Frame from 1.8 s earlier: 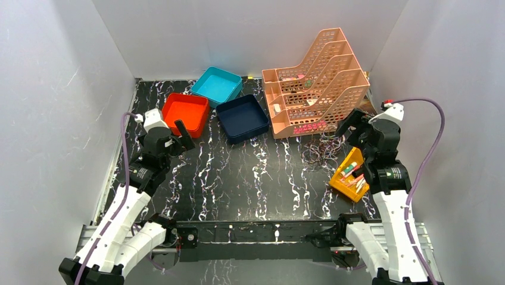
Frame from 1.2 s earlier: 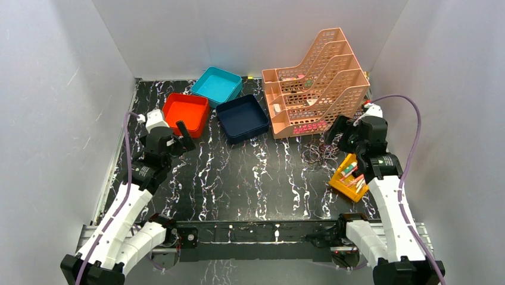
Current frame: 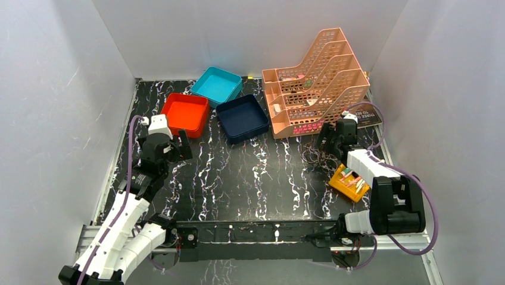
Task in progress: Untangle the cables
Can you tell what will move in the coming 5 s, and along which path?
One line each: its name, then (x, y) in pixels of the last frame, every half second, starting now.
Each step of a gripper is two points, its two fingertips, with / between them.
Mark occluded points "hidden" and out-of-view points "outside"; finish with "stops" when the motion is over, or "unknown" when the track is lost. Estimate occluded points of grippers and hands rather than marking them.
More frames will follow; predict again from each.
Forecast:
tangled bundle of thin cables: (323, 151) (310, 160) (287, 172) (275, 177) (264, 181) (260, 183) stops
thin white cable: hidden (313, 160) (291, 169) (282, 170) (273, 171) (274, 168) (277, 165) (279, 162) (280, 159) (276, 156) (268, 152)
thin white cable: hidden (310, 161) (287, 172) (277, 175) (268, 178) stops
robot's left gripper: (161, 148)/(186, 144) (160, 148)/(186, 144) (161, 148)/(186, 144) (160, 148)/(186, 144) (160, 149)/(186, 144) (160, 148)/(186, 144) (160, 149)/(186, 144) (160, 148)/(186, 144) (161, 148)/(187, 144) (162, 148)/(188, 144) (182, 139)/(205, 138)
robot's right gripper: (317, 143)/(334, 149) (308, 151)/(317, 153) (284, 163)/(292, 163) (251, 179)/(263, 176) (259, 163)/(278, 160) (292, 144)/(309, 148) (294, 149)/(304, 156) (292, 148)/(301, 156) (293, 155)/(296, 157) (293, 152)/(293, 152) (281, 140)/(281, 140)

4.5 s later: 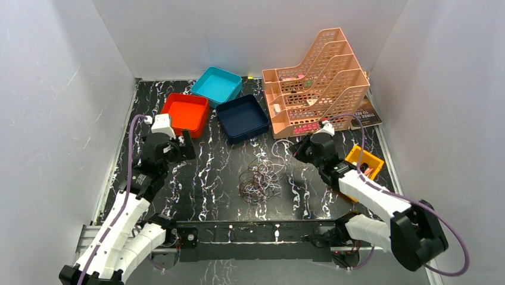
thin white cable: (277, 157) (269, 152) (270, 148) (270, 147) (272, 147) (274, 147) (281, 141) (286, 121) (293, 108) (306, 118) (298, 128)
thin white cable: (264, 179) (264, 177) (264, 176) (264, 177) (264, 178) (264, 180) (264, 184) (264, 189) (264, 190) (265, 185) (265, 181)
robot's left gripper: (167, 146)/(192, 143) (190, 138)/(211, 137) (228, 143)/(246, 149) (259, 155)/(277, 169) (268, 146)/(287, 159) (275, 154)/(286, 160) (274, 163)/(278, 165) (272, 171)/(274, 173) (268, 168)/(274, 172) (257, 154)/(273, 165) (257, 142)/(273, 161)
robot's right gripper: (291, 147)/(291, 147) (278, 137)/(278, 137) (279, 128)/(279, 128) (278, 131)/(278, 131) (278, 133)/(278, 133) (280, 127)/(280, 127) (288, 115)/(288, 115) (300, 89)/(300, 89) (306, 78)/(306, 78) (317, 92)/(317, 92) (305, 108)/(305, 108)

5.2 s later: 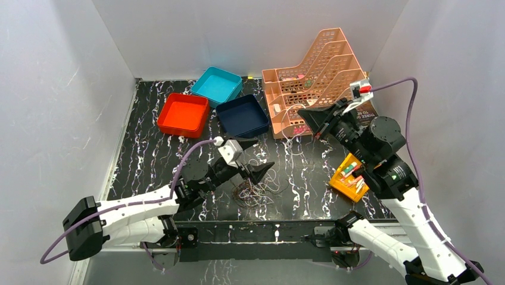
thin white cable: (291, 128) (282, 128) (281, 128) (280, 129) (278, 133) (259, 137) (241, 137) (227, 121) (231, 111) (236, 104) (240, 107)
robot's left gripper: (259, 141)/(275, 162) (267, 137)/(283, 159) (277, 131)/(292, 151) (283, 137)/(288, 143) (279, 139)/(280, 140) (262, 138)/(263, 138) (230, 128)/(231, 128) (223, 110)/(224, 110) (233, 98)/(234, 98) (239, 94)/(239, 94) (240, 101)/(241, 101)
robot's right gripper: (300, 109)/(300, 109) (291, 107)/(291, 107) (289, 109)/(289, 109) (290, 110)/(290, 110) (291, 112)/(291, 112) (296, 117)/(302, 117) (294, 127)/(301, 127) (291, 137)/(298, 136) (292, 141)/(300, 141) (295, 143)/(303, 142) (295, 144)/(304, 144)

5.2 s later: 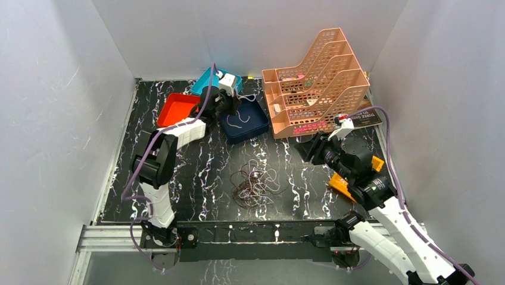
thin white cable: (264, 180) (264, 180) (264, 180) (264, 180) (264, 180) (264, 180) (264, 180) (264, 180) (264, 177) (264, 171) (261, 165)
robot's left gripper: (240, 102)/(241, 102) (239, 115)/(240, 115) (242, 113)/(245, 114) (235, 111)/(247, 115) (229, 106)/(246, 111) (231, 126)/(248, 131) (223, 156)/(241, 158) (222, 153)/(240, 155) (222, 152)/(240, 154) (222, 145)/(239, 149) (231, 132)/(247, 145)
robot's right gripper: (295, 144)/(304, 144) (293, 146)/(301, 146) (294, 147)/(302, 147) (294, 147)/(302, 147) (294, 147)/(302, 147) (290, 151)/(298, 150) (268, 177)/(275, 176) (270, 173)/(278, 172) (268, 171)/(270, 171) (265, 156)/(265, 156) (257, 138)/(257, 138)

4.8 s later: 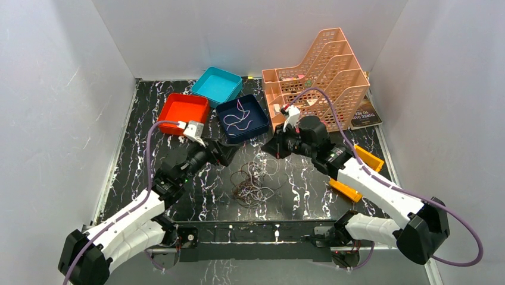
thin white cable: (264, 168) (258, 161) (253, 156) (252, 154) (251, 146) (251, 128) (252, 125) (253, 125) (253, 125) (252, 120) (248, 111)
robot's left gripper: (222, 139)/(239, 145) (237, 133)/(253, 148) (246, 136)/(260, 150) (258, 146)/(259, 147) (254, 132)/(254, 133) (254, 117)/(254, 118) (255, 117)/(255, 117) (255, 117)/(256, 117) (253, 117)/(253, 118) (250, 111)/(251, 111) (244, 107)/(245, 108)
robot's right gripper: (262, 147)/(262, 147) (257, 140)/(257, 140) (255, 141)/(255, 141) (257, 139)/(257, 139) (268, 142)/(273, 140) (271, 152)/(280, 148) (257, 153)/(265, 146) (244, 149)/(249, 146) (251, 162)/(255, 160) (277, 159)/(286, 155) (284, 169)/(294, 165)

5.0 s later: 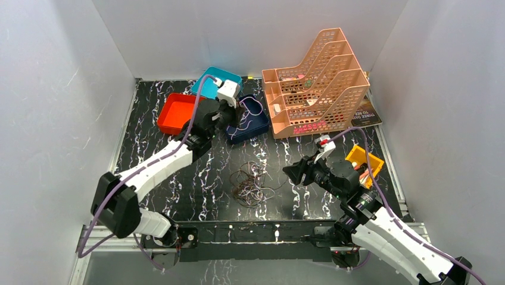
thin white cable: (249, 111) (247, 108) (246, 109) (246, 113) (245, 116) (245, 119) stops
robot's left gripper: (245, 107)/(245, 108) (245, 101)/(246, 102) (247, 101)/(247, 101) (244, 108)/(244, 108) (240, 112)/(241, 113) (234, 110)/(243, 116) (230, 103)/(245, 112) (223, 101)/(243, 107) (229, 136)/(251, 137) (236, 157)/(254, 156) (246, 159)/(259, 159)

